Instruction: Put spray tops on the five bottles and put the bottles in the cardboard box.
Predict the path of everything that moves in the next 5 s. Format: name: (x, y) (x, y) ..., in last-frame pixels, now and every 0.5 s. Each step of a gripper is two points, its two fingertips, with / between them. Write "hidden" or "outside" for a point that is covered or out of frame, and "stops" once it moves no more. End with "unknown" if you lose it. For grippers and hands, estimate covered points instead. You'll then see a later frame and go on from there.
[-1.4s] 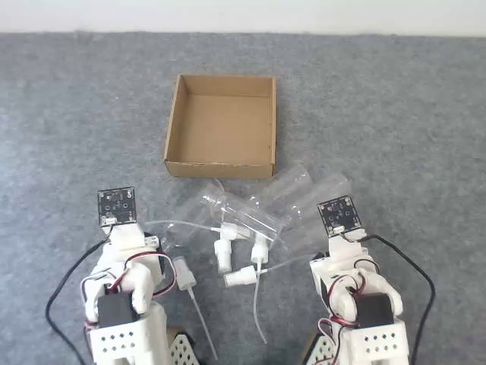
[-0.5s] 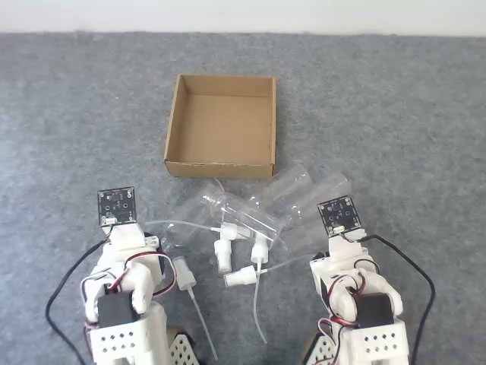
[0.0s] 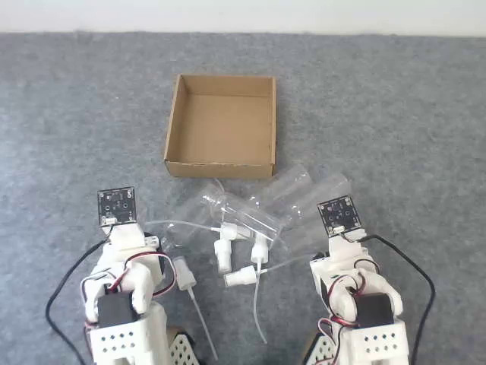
right gripper: (328, 254)/(339, 251) (328, 254)/(339, 251) (328, 254)/(339, 251) (329, 253)/(340, 250) (335, 246)/(345, 243) (340, 239)/(351, 237) (358, 208)/(365, 209) (364, 214)/(384, 216) (300, 232)/(322, 221) (263, 239)/(283, 217) (248, 235)/(267, 211)

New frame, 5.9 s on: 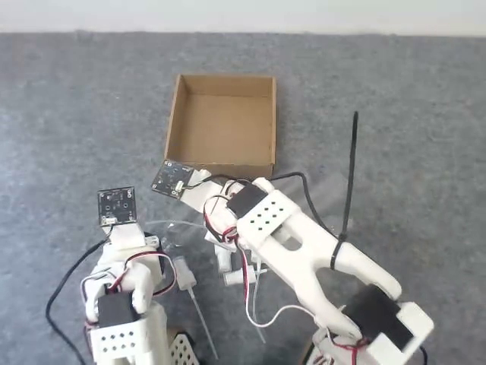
right gripper: (230, 227)/(248, 202) (231, 225)/(247, 202) (234, 215)/(250, 192) (246, 204)/(264, 182) (276, 194)/(296, 174) (327, 197)/(351, 181) (368, 223)/(393, 207) (378, 240)/(402, 225) (382, 256)/(407, 241) (383, 263)/(408, 248) (384, 276)/(408, 260)

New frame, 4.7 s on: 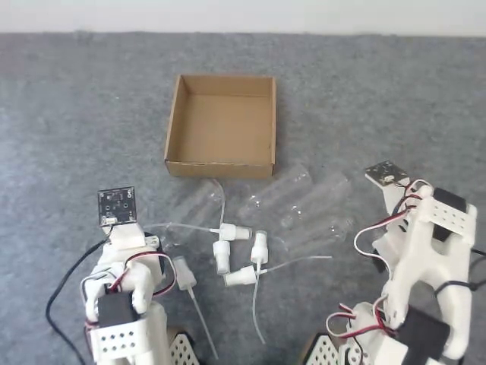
clear plastic bottle: hidden hidden hidden (419, 284) (414, 250) (402, 233) hidden (370, 231) (366, 202) (371, 199) (375, 205)
left gripper: (137, 243)/(149, 242) (137, 243)/(149, 242) (137, 243)/(149, 242) (137, 243)/(149, 242) (137, 243)/(149, 242) (137, 243)/(149, 242) (139, 242)/(150, 240) (128, 212)/(137, 211) (123, 194)/(131, 197) (118, 195)/(128, 198) (149, 207)/(159, 212)
right gripper: (383, 265)/(408, 249) (383, 278)/(408, 262) (383, 281)/(407, 265) (393, 276)/(418, 260) (393, 252)/(418, 235) (382, 235)/(409, 220) (364, 235)/(394, 225) (341, 224)/(380, 214) (332, 202)/(381, 193) (339, 197)/(387, 193) (348, 194)/(394, 196)

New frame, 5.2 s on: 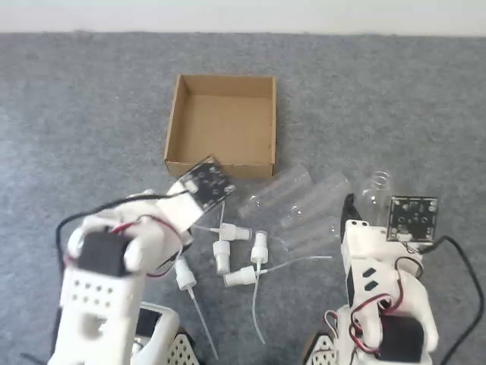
white spray top with tube: (225, 231) hidden hidden hidden hidden hidden hidden hidden (229, 222) hidden hidden
left gripper: (161, 212)/(172, 218) (189, 215)/(197, 227) (216, 217)/(223, 237) (228, 219)/(233, 241) (229, 221)/(234, 241) (230, 222)/(234, 242) (232, 226)/(236, 241) (235, 222)/(239, 236) (238, 217)/(241, 229) (219, 178)/(226, 191) (210, 159)/(222, 170)

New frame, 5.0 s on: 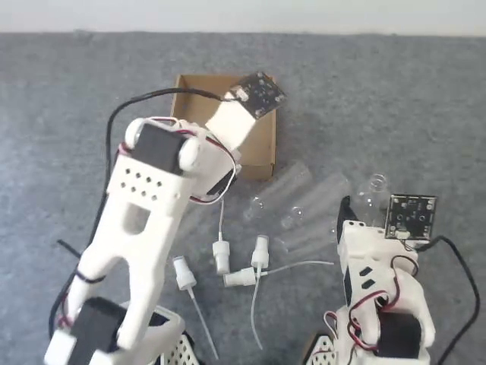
clear plastic bottle: (372, 208) (337, 201) (308, 194) (273, 202) (249, 221) (243, 227) (241, 231) stops
white spray top with tube: hidden (203, 154) (207, 132) (175, 128) (169, 133) (177, 141) (187, 150) (203, 156) (200, 158) (193, 165) (213, 172)
left gripper: (210, 159)/(222, 170) (210, 135)/(232, 144) (197, 124)/(225, 135) (164, 115)/(194, 119) (156, 120)/(189, 124) (163, 129)/(197, 133) (173, 138)/(207, 143) (190, 142)/(224, 149) (187, 144)/(222, 151) (179, 151)/(215, 158) (202, 158)/(233, 167)
right gripper: (348, 195)/(393, 198) (314, 192)/(358, 190) (282, 183)/(326, 171) (246, 195)/(283, 173) (222, 219)/(254, 193) (217, 228)/(247, 201) (215, 233)/(244, 205) (215, 241)/(241, 211) (214, 242)/(240, 211) (214, 242)/(240, 211) (217, 239)/(244, 209)

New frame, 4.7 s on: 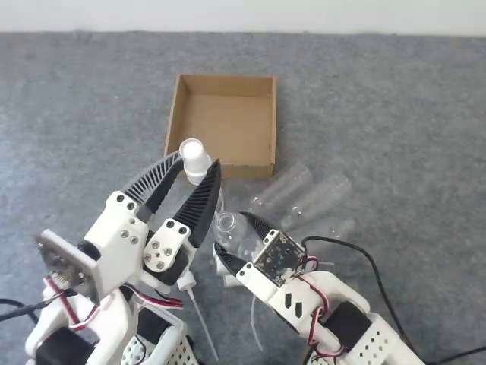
clear plastic bottle: (238, 236) (243, 232) (245, 231) (247, 227) (249, 224) (248, 223) (248, 221) (248, 221) (248, 221) (249, 223) (253, 227)
white spray top with tube: (197, 165) (223, 177) (237, 185) (239, 188) (242, 193) (240, 196) (233, 193) (234, 193) (235, 194) (241, 197) (253, 205)
left gripper: (183, 151)/(219, 159) (214, 162)/(243, 173) (230, 170)/(256, 182) (232, 173)/(257, 185) (236, 176)/(264, 192) (227, 173)/(260, 191) (207, 166)/(241, 179) (202, 168)/(233, 177) (198, 170)/(225, 176) (203, 173)/(227, 179) (220, 178)/(242, 189)
right gripper: (214, 242)/(240, 211) (218, 237)/(247, 207) (221, 235)/(251, 206) (222, 230)/(254, 202) (223, 226)/(256, 199) (223, 225)/(255, 198) (222, 224)/(254, 197) (222, 224)/(254, 197) (222, 224)/(254, 197) (224, 224)/(255, 197) (226, 224)/(258, 197)

